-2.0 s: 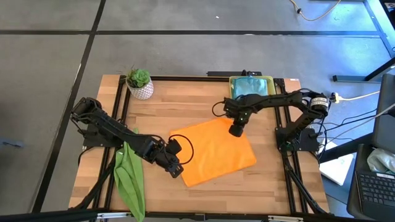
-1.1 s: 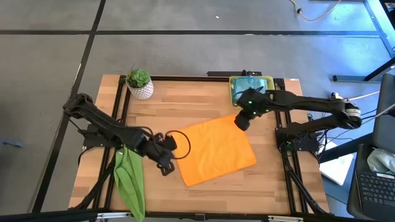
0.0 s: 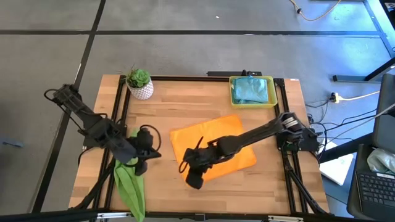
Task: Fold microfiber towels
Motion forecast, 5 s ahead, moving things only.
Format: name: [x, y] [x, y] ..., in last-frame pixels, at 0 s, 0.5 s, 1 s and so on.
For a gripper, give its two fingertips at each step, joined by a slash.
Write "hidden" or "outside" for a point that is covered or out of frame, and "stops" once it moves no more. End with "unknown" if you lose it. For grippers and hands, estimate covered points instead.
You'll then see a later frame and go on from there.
robot's left gripper: [161, 156]/[161, 156] [159, 162]/[159, 163] [157, 166]/[157, 166] [157, 165]/[157, 166] [158, 165]/[158, 165] [157, 165]/[157, 165] [158, 161]/[158, 162] [166, 164]/[163, 168] [173, 167]/[170, 171] [170, 162]/[167, 165] [172, 160]/[169, 163]
robot's right gripper: [188, 177]/[189, 174] [186, 186]/[189, 180] [187, 189]/[190, 184] [183, 187]/[186, 183] [183, 188]/[185, 185] [190, 191]/[190, 191] [213, 197]/[214, 197] [216, 188]/[216, 188] [220, 179]/[220, 179] [222, 174]/[222, 174] [223, 174]/[223, 174]

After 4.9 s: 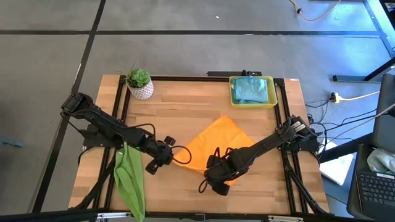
orange microfiber towel: [218, 152] [220, 150] [220, 150] [220, 150] [223, 149] [228, 146] [233, 145] [234, 145] [232, 145] [228, 148] [223, 150]
robot's left gripper: [172, 159]/[169, 163] [173, 158]/[171, 162] [173, 160]/[171, 163] [175, 157]/[173, 161] [179, 156]/[179, 156] [198, 133]/[198, 133] [216, 130]/[216, 130] [217, 119]/[217, 119] [206, 126]/[206, 126] [181, 149]/[181, 149] [182, 153]/[182, 153]
robot's right gripper: [223, 174]/[223, 174] [224, 170]/[224, 170] [224, 170]/[224, 170] [225, 170]/[225, 170] [230, 168]/[230, 168] [246, 158]/[246, 158] [264, 150]/[264, 150] [265, 152]/[265, 152] [256, 158]/[256, 158] [232, 174]/[232, 174] [235, 177]/[235, 177]

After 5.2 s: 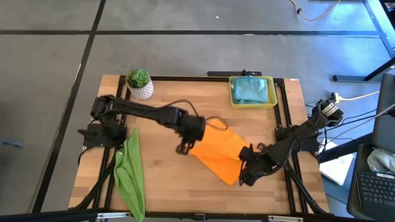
robot's left gripper: [193, 142]/[193, 142] [206, 127]/[206, 127] [211, 122]/[211, 122] [213, 120]/[213, 120] [213, 119]/[213, 119] [214, 119]/[214, 119] [215, 121]/[215, 121] [215, 122]/[215, 122] [214, 122]/[214, 122] [213, 119]/[213, 119] [213, 117]/[213, 117]
robot's right gripper: [248, 166]/[248, 166] [257, 158]/[257, 158] [262, 155]/[262, 155] [267, 150]/[267, 150] [267, 150]/[267, 150] [257, 154]/[258, 153] [248, 154]/[250, 152] [232, 134]/[234, 131] [226, 135]/[228, 131] [236, 151]/[237, 148] [246, 159]/[247, 157]

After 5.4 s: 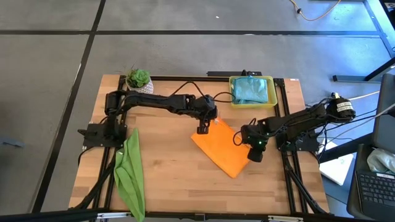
orange microfiber towel: [223, 147] [226, 146] [226, 145] [226, 145] [226, 145] [227, 145] [229, 145] stops
robot's left gripper: [213, 119]/[213, 119] [214, 119]/[214, 119] [215, 116]/[215, 116] [215, 117]/[215, 117] [215, 117]/[215, 117] [215, 118]/[215, 118] [215, 115]/[215, 115] [213, 108]/[213, 108] [210, 119]/[210, 119] [211, 143]/[211, 143] [205, 143]/[205, 143]
robot's right gripper: [253, 159]/[253, 159] [257, 158]/[257, 158] [258, 156]/[259, 155] [259, 157]/[260, 155] [260, 153]/[261, 152] [257, 146]/[257, 146] [260, 148]/[260, 148] [263, 150]/[263, 150] [264, 148]/[264, 148] [248, 140]/[248, 140] [250, 153]/[250, 153]

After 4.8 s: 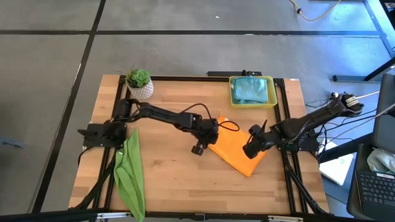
orange microfiber towel: [235, 146] [222, 143] [199, 145] [195, 145] [197, 145] [197, 146] [197, 142] stops
robot's left gripper: [211, 143]/[211, 143] [191, 138]/[191, 138] [171, 149]/[171, 150] [175, 150]/[175, 150] [167, 147]/[167, 147] [163, 155]/[163, 155] [164, 164]/[164, 164] [160, 151]/[160, 151] [157, 141]/[157, 141] [153, 136]/[153, 136] [153, 134]/[153, 134]
robot's right gripper: [248, 149]/[248, 149] [248, 155]/[248, 155] [243, 153]/[243, 153] [223, 156]/[223, 156] [214, 165]/[214, 164] [221, 163]/[221, 162] [222, 152]/[222, 151] [221, 143]/[221, 142] [184, 158]/[184, 155] [176, 168]/[175, 160] [178, 168]/[178, 161]

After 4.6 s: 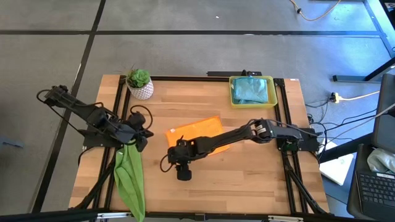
orange microfiber towel: [198, 140] [198, 140] [199, 140] [201, 139] [206, 139] [209, 140] [212, 140] [212, 141] [210, 142] [210, 144] [210, 147]
robot's left gripper: [153, 135]/[153, 135] [153, 134]/[153, 134] [152, 142]/[152, 142] [151, 154]/[150, 157] [153, 157]/[153, 162] [154, 159]/[153, 164] [166, 153]/[166, 158] [187, 138]/[187, 141] [194, 134]/[194, 137] [204, 135]/[202, 139] [205, 137]/[203, 141]
robot's right gripper: [176, 168]/[176, 160] [179, 166]/[179, 162] [182, 160]/[182, 160] [190, 156]/[190, 156] [199, 148]/[199, 148] [215, 146]/[215, 145] [225, 153]/[225, 152] [222, 159]/[222, 158] [218, 161]/[218, 160] [217, 163]/[217, 162] [218, 167]/[219, 166]

